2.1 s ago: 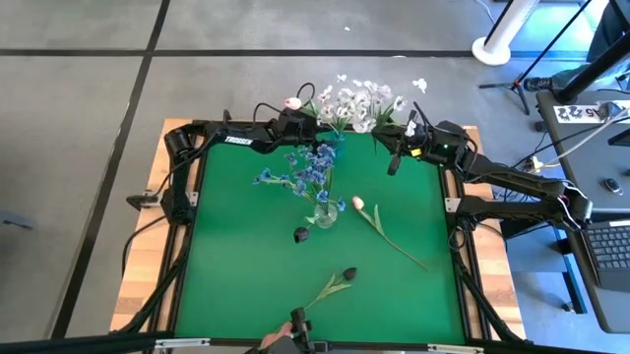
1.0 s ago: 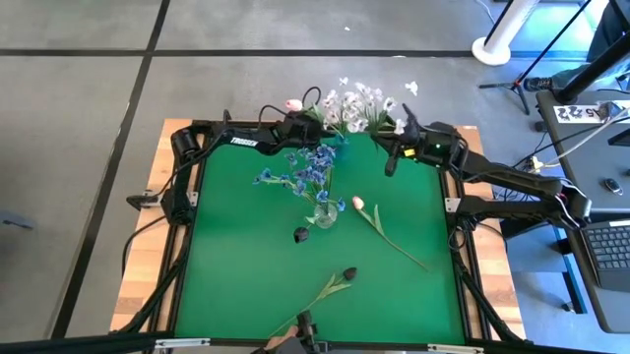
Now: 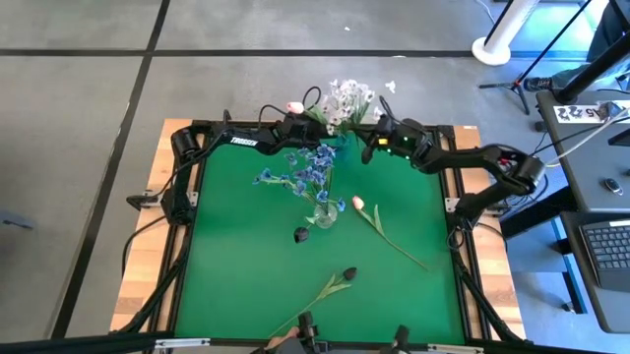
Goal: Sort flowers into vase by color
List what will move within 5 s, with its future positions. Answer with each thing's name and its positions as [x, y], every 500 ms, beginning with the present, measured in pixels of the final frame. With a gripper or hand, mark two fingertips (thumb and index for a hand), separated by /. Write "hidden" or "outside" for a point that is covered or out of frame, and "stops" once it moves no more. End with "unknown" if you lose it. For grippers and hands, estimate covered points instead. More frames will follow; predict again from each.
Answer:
large white flower bunch: [354, 110] [348, 110] [346, 113] [349, 112] [353, 112] [352, 115] [351, 117] [357, 115] [373, 106] [395, 97] [391, 94]
hand on the left: [296, 328]/[306, 334] [296, 329]/[306, 335] [296, 331]/[306, 337] [296, 333]/[307, 339] [299, 333]/[309, 340] [299, 336]/[309, 343] [298, 339]/[308, 345] [296, 342]/[307, 348] [291, 347]/[303, 351] [279, 348]/[293, 352] [279, 345]/[292, 350]
robot's right gripper: [354, 129]/[354, 129] [347, 134]/[347, 134] [346, 139]/[346, 139] [347, 139]/[347, 139] [354, 136]/[354, 136] [351, 142]/[351, 142] [350, 144]/[350, 144] [350, 144]/[350, 144] [369, 131]/[369, 131] [385, 124]/[385, 124] [389, 120]/[389, 120]

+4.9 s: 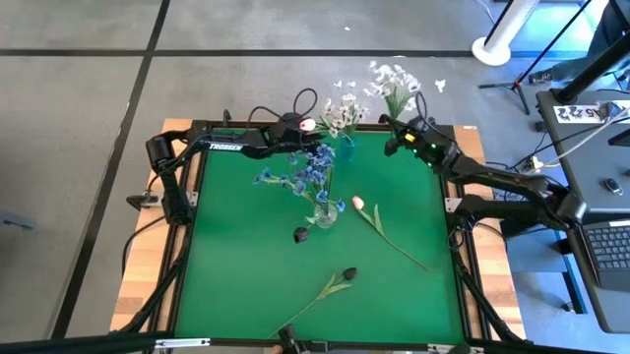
pale pink tulip: [326, 139] [326, 138] [326, 138] [323, 143] [322, 147] stops
large white flower bunch: [397, 93] [370, 96] [350, 106] [344, 110] [342, 112] [339, 113] [338, 113] [351, 102] [360, 102] [359, 114] [358, 125]
small white flower bunch: [345, 118] [345, 118] [339, 120] [335, 123] [334, 124] [332, 126] [331, 126] [332, 128] [334, 130] stops
blue glass vase: [345, 150] [345, 150] [344, 151] [339, 154] [336, 157] [333, 159] [332, 160] [331, 161] [330, 164] [332, 166] [333, 169]
hand on the left: [279, 346]/[291, 351] [279, 342]/[292, 348] [285, 340]/[297, 347] [288, 344]/[300, 350] [292, 346]/[304, 352] [297, 347]/[308, 352] outside outside outside outside outside
robot's left gripper: [327, 137]/[330, 144] [327, 134]/[330, 140] [331, 137]/[336, 147] [335, 140]/[340, 151] [336, 140]/[341, 151] [341, 142]/[346, 153] [340, 142]/[345, 152] [338, 147]/[342, 154] [336, 154]/[338, 161] [339, 160]/[340, 167] [339, 160]/[340, 168]
robot's right gripper: [392, 120]/[392, 120] [368, 123]/[368, 123] [350, 129]/[350, 129] [346, 133]/[346, 133] [342, 137]/[342, 137] [339, 138]/[339, 138] [337, 140]/[337, 140] [356, 128]/[356, 128] [368, 117]/[368, 117] [358, 141]/[358, 141] [344, 140]/[344, 140]

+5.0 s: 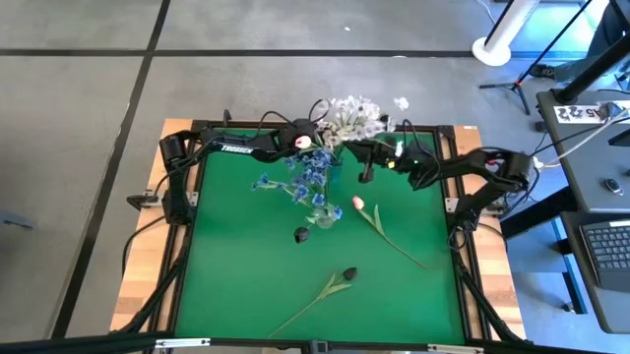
large white flower bunch: [358, 125] [353, 133] [349, 140] stops
pink tulip: [384, 233] [384, 233] [384, 233] [384, 233] [384, 233] [384, 233] [384, 233] [379, 232] [382, 217] [384, 174] [393, 161]
robot's right gripper: [344, 140]/[344, 140] [336, 148]/[336, 148] [339, 157]/[339, 157] [339, 162]/[340, 161] [349, 168]/[354, 155] [364, 198]/[367, 184] [381, 232]/[385, 219] [379, 233]/[384, 221] [380, 222]/[380, 221] [382, 177]/[382, 177] [385, 156]/[385, 156]

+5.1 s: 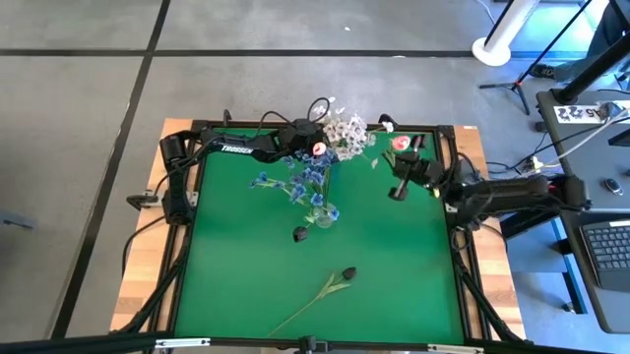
large white flower bunch: [350, 141] [336, 139] [332, 134] [335, 135] [337, 138] [341, 141] [345, 143] [346, 147] [345, 147] stops
pink tulip: [395, 160] [352, 146] [347, 135] [347, 134] [342, 135] [366, 138] [397, 144] [413, 151] [368, 150] [355, 151] [349, 153]
robot's right gripper: [383, 152]/[383, 152] [345, 137]/[345, 137] [344, 124]/[344, 124] [344, 123]/[344, 123] [337, 126]/[337, 126] [346, 122]/[346, 122] [389, 134]/[389, 134] [398, 142]/[398, 142] [358, 138]/[358, 138] [347, 141]/[347, 141] [344, 145]/[344, 145]

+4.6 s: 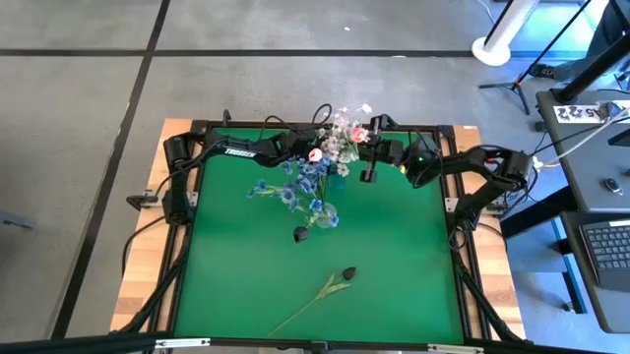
pink tulip: [352, 151] [348, 154] [346, 155] stops
blue glass vase: [337, 178] [337, 179] [337, 180] [336, 180] [336, 180] [336, 180] [336, 180] [336, 180] [335, 180] [331, 178] [324, 175]
robot's left gripper: [346, 163]/[346, 172] [347, 163]/[347, 171] [347, 166]/[346, 174] [345, 166]/[345, 175] [344, 167]/[344, 175] [344, 167]/[343, 175] [343, 167]/[343, 175] [344, 167]/[343, 176] [344, 168]/[344, 177] [338, 160]/[340, 173] [332, 159]/[334, 172]
robot's right gripper: [347, 141]/[347, 141] [344, 147]/[344, 147] [342, 142]/[342, 142] [339, 145]/[339, 145] stops

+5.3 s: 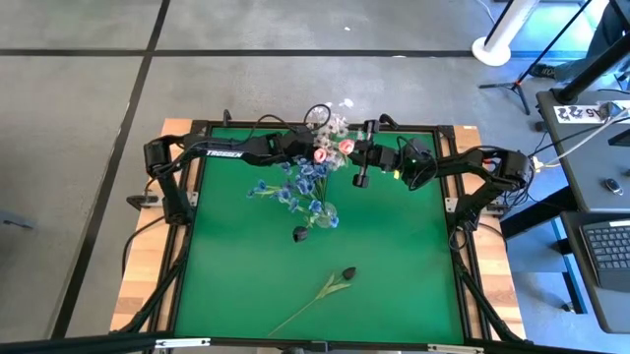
pale pink tulip: [321, 161] [318, 161] [313, 159] [307, 159] [297, 156] [292, 163] [286, 163] stops
large white flower bunch: [330, 140] [329, 140] [324, 138] [320, 140] [312, 147] [308, 149] stops
small white flower bunch: [326, 137] [324, 137] [319, 135] [316, 137] [309, 144] stops
pink tulip: [345, 157] [344, 156] [345, 154] [346, 152] [346, 152] [345, 152] [345, 149] [345, 138] [343, 125] [339, 116] [335, 115]
blue glass vase: [319, 174] [316, 173] [312, 172] [308, 172] [301, 171] stops
robot's left gripper: [325, 153]/[329, 167] [317, 154]/[322, 168] [312, 150]/[317, 164] [305, 144]/[310, 159] [289, 136]/[296, 152] [277, 143]/[284, 158] [254, 140]/[262, 155] [238, 115]/[249, 130] [270, 103]/[275, 125] [315, 102]/[320, 124] [322, 106]/[325, 128]
robot's right gripper: [339, 146]/[339, 146] [338, 146]/[338, 146] [341, 142]/[341, 142] [345, 140]/[345, 140] [345, 140]/[345, 140] [344, 141]/[344, 141] [345, 138]/[345, 138] [347, 132]/[347, 132] [341, 106]/[341, 106] [332, 110]/[332, 110] [333, 109]/[333, 109]

